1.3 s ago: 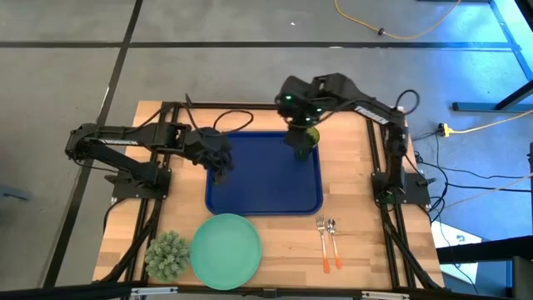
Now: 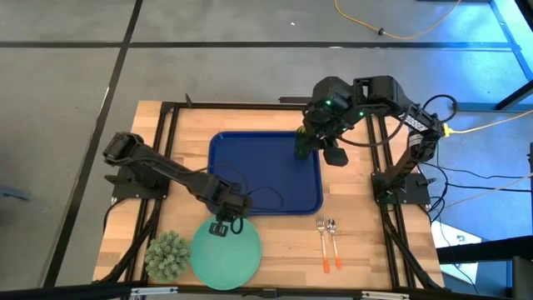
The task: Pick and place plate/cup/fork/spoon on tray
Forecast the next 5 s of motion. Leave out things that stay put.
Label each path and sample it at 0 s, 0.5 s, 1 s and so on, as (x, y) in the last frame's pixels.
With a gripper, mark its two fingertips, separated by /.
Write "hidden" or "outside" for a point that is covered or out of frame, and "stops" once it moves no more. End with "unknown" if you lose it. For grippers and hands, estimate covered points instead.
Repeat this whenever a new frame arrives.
mint green plate: (226, 252) (226, 252) (226, 252) (226, 252) (226, 253) (225, 255) (224, 257) (228, 254) (240, 232) (254, 197) (263, 183)
robot's left gripper: (234, 215)/(233, 217) (236, 216)/(235, 219) (236, 216)/(235, 218) (237, 214)/(236, 217) (238, 218)/(237, 220) (238, 221)/(238, 221) (237, 222)/(237, 222) (240, 218)/(240, 218) (248, 196)/(248, 196) (258, 160)/(258, 160) (262, 150)/(262, 150)

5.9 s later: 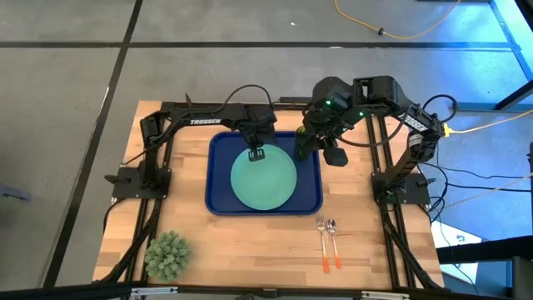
robot's left gripper: (261, 146)/(261, 146) (262, 145)/(262, 146) (262, 147)/(262, 147) (264, 144)/(264, 144) (264, 145)/(265, 145) (264, 143)/(265, 145) (265, 137)/(265, 139) (262, 165)/(262, 167) (256, 188)/(256, 190) (249, 202)/(248, 204) (246, 208)/(245, 210)
robot's right gripper: (306, 153)/(304, 148) (306, 153)/(304, 148) (306, 153)/(304, 148) (306, 153)/(304, 148) (306, 153)/(304, 148) (306, 153)/(304, 148) (314, 144)/(313, 139) (340, 167)/(340, 163) (357, 202)/(359, 199) (339, 222)/(343, 221) (336, 232)/(340, 231)

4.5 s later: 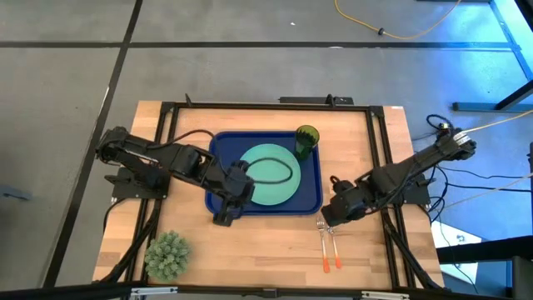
robot's left gripper: (249, 202)/(248, 204) (246, 208)/(245, 210) (246, 209)/(245, 211) stops
robot's right gripper: (339, 222)/(343, 221) (336, 232)/(340, 231) (330, 237)/(334, 237) (333, 239)/(337, 238) (332, 239)/(336, 239) (333, 237)/(336, 237) (332, 238)/(336, 237) (333, 237)/(335, 237) (333, 237)/(333, 237) (332, 240)/(332, 240) (332, 242)/(332, 242)

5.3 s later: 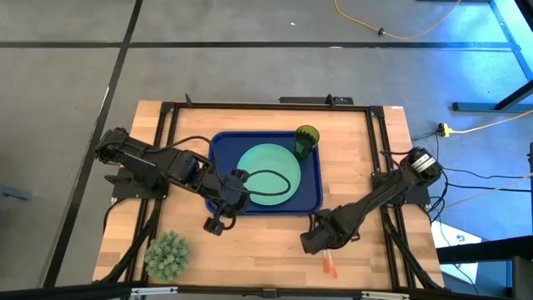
spoon with orange handle: (329, 252) (308, 244) (295, 246) (293, 244) stops
robot's left gripper: (244, 212)/(243, 214) (241, 211)/(240, 213) (241, 210)/(240, 212) (241, 210)/(239, 212) (241, 210)/(239, 212) (241, 210)/(239, 212) (240, 210)/(239, 212) (237, 216)/(236, 218) (244, 213)/(243, 215) (262, 226)/(262, 226) (285, 249)/(285, 249)
robot's right gripper: (326, 245)/(326, 245) (305, 237)/(305, 237) (291, 241)/(291, 241) (291, 238)/(291, 238) (291, 238)/(291, 238) (290, 238)/(292, 237) (291, 230)/(293, 229) (293, 217)/(295, 215) (310, 222)/(311, 219) (353, 231)/(352, 228) (362, 235)/(361, 232)

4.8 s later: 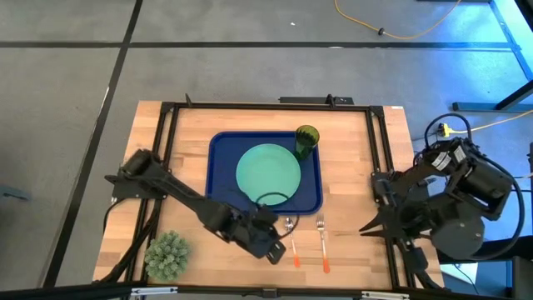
robot's left gripper: (280, 238)/(280, 238) (286, 248)/(288, 250) (291, 238)/(294, 239) (293, 240)/(296, 241) (291, 239)/(294, 240) (288, 229)/(291, 230) (285, 225)/(288, 226) (286, 221)/(288, 223) stops

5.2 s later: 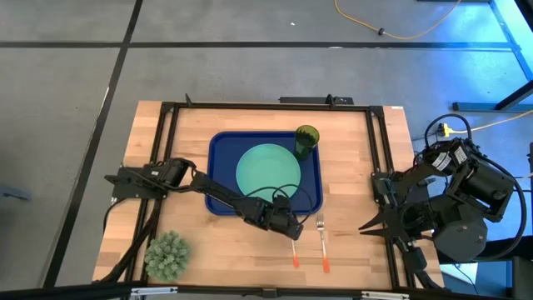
spoon with orange handle: (292, 242) (290, 247) (279, 240) (258, 222) (233, 200) (223, 190) (219, 182) (218, 177) stops
robot's left gripper: (288, 221)/(288, 221) (288, 227)/(288, 227) (284, 220)/(284, 220) (257, 198)/(257, 198) (232, 174)/(232, 174) (223, 168)/(223, 168) (220, 164)/(220, 164) (219, 155)/(219, 155) (219, 160)/(219, 160) stops
robot's right gripper: (361, 234)/(360, 230) (361, 234)/(360, 230) (361, 234)/(360, 231) (361, 234)/(359, 230) (342, 217)/(342, 214) (329, 202)/(329, 199) (322, 187)/(322, 185) (317, 180)/(318, 178) (315, 172)/(316, 170) stops

